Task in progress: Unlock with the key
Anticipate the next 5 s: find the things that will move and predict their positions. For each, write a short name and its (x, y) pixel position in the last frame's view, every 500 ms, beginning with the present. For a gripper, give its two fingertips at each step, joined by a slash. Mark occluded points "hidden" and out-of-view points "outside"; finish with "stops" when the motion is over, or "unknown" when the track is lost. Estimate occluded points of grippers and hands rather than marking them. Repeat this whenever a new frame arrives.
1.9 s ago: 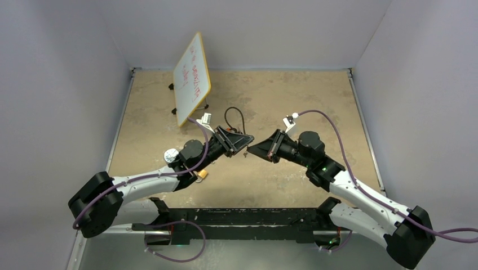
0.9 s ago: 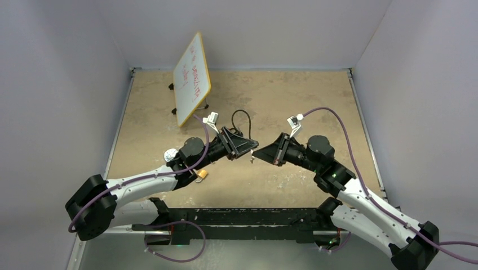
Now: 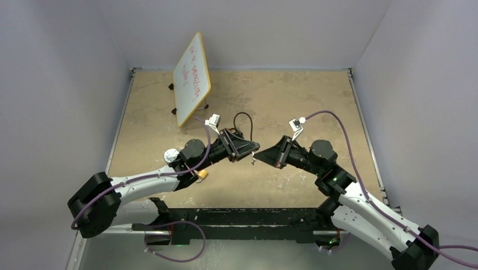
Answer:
black cable padlock: (246, 132) (246, 134) (241, 135) (231, 121) (234, 115) (234, 114) (232, 115) (220, 123) (201, 139) (193, 145) (213, 151)
small silver keys on a ring: (253, 157) (253, 160) (252, 160) (246, 146) (246, 139) (246, 138) (240, 182) (232, 185) (232, 186) (233, 186) (251, 183)
robot's left gripper: (258, 146)/(258, 144) (257, 149)/(258, 148) (253, 147)/(254, 146) (246, 131)/(246, 129) (250, 126)/(250, 125) (250, 125)/(250, 124) (249, 125)/(249, 124) (232, 134)/(235, 132) (209, 150)/(212, 148) (201, 156)/(205, 154) (216, 160)/(220, 159)
robot's right gripper: (254, 154)/(254, 154) (254, 159)/(254, 159) (253, 159)/(253, 159) (250, 157)/(253, 156) (248, 142)/(250, 140) (247, 139)/(250, 136) (257, 143)/(260, 141) (250, 161)/(256, 161) (230, 181)/(237, 179) (233, 183)/(235, 183) (249, 179)/(249, 179)

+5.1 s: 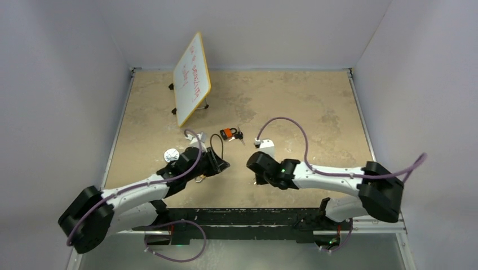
black cable padlock: (219, 152) (238, 160) stops
small silver keys on a ring: (256, 182) (261, 175) (259, 175) (252, 177) (248, 177) stops
robot's left gripper: (225, 164)/(228, 164) (239, 172)/(245, 171) (229, 171)/(241, 167) (237, 166)/(245, 165) (242, 171)/(247, 170) (243, 172)/(246, 171) (244, 173)/(246, 172) (244, 175)/(245, 174) (244, 174)/(246, 173) (244, 173)/(245, 173) (246, 171)/(247, 171)
robot's right gripper: (258, 176)/(258, 176) (262, 172)/(262, 172) (260, 173)/(260, 173) (253, 173)/(253, 173) (251, 174)/(251, 174) (250, 174)/(250, 174) (250, 174)/(250, 174) (249, 172)/(249, 172) (248, 173)/(248, 173) (248, 173)/(248, 173) (250, 172)/(258, 171)

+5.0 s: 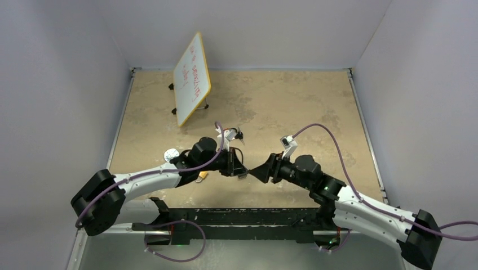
small silver keys on a ring: (248, 174) (249, 180) (248, 183) (248, 184) (247, 185) (249, 182) (248, 182) (248, 182) (247, 183) (249, 180) (255, 182)
robot's left gripper: (247, 171)/(248, 171) (248, 177)/(248, 178) (246, 180)/(246, 181) (246, 181)/(246, 182) (246, 182)/(246, 182) (248, 175)/(250, 180) (246, 176)/(247, 180) (248, 178)/(248, 178) (247, 180)/(247, 180) (240, 165)/(250, 174) (220, 164)/(236, 162)
robot's right gripper: (250, 172)/(258, 169) (248, 178)/(250, 173) (249, 188)/(249, 183) (248, 183)/(250, 177) (247, 183)/(247, 183) (246, 179)/(246, 179) (248, 179)/(248, 179) (247, 179)/(248, 178) (247, 180)/(247, 180) (248, 176)/(248, 176) (257, 177)/(257, 177)

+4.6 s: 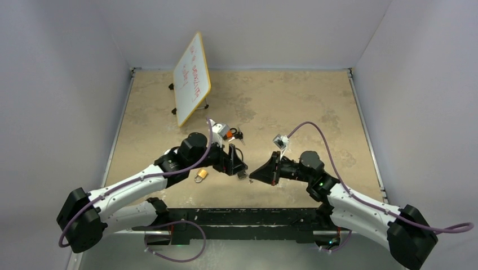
small silver keys on a ring: (249, 179) (257, 183) (258, 184) (258, 185) (257, 184) (251, 181) (248, 180) stops
robot's left gripper: (234, 160)/(247, 166) (221, 168)/(238, 166) (231, 168)/(249, 165) (236, 169)/(248, 168) stops
robot's right gripper: (249, 175)/(249, 175) (258, 179)/(258, 179) (259, 183)/(259, 183) (258, 183)/(258, 183) (259, 184)/(259, 184) (250, 181)/(250, 181) (248, 176)/(248, 176) (245, 177)/(245, 177) (246, 180)/(246, 180) stops

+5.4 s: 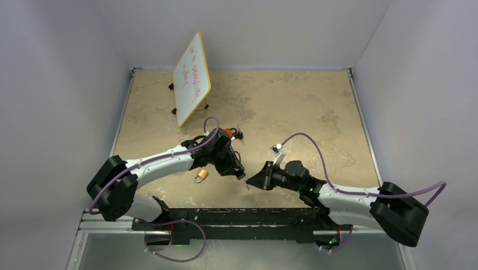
robot's left gripper: (237, 172)/(242, 169) (237, 172)/(242, 169) (237, 172)/(242, 169) (237, 173)/(243, 169) (235, 173)/(241, 170) (234, 172)/(239, 167) (237, 168)/(241, 163) (234, 166)/(239, 163) (230, 168)/(236, 167) (222, 168)/(240, 167) (230, 158)/(243, 161)

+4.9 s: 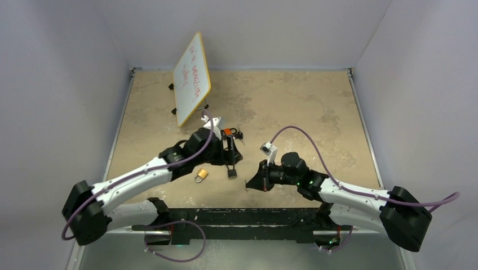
small silver keys on a ring: (246, 186) (242, 183) (243, 183) (243, 184) (243, 183) (244, 179) (244, 176) (244, 174) (243, 174) (243, 177) (246, 185)
robot's left gripper: (226, 156)/(241, 157) (239, 172)/(244, 177) (243, 173)/(245, 177) (244, 175)/(245, 176) (245, 177)/(245, 177) (245, 170)/(246, 170) (245, 166)/(245, 166) (244, 164)/(244, 164) (242, 162)/(242, 162) (224, 160)/(237, 159) (217, 173)/(236, 171)
robot's right gripper: (246, 184)/(246, 184) (242, 179)/(242, 179) (243, 181)/(243, 181) (242, 182)/(242, 182) (242, 182)/(242, 182) (249, 177)/(249, 174) (246, 173)/(246, 171) (244, 171)/(244, 170) (242, 170)/(242, 170) (243, 173)/(243, 173) (246, 184)/(246, 184)

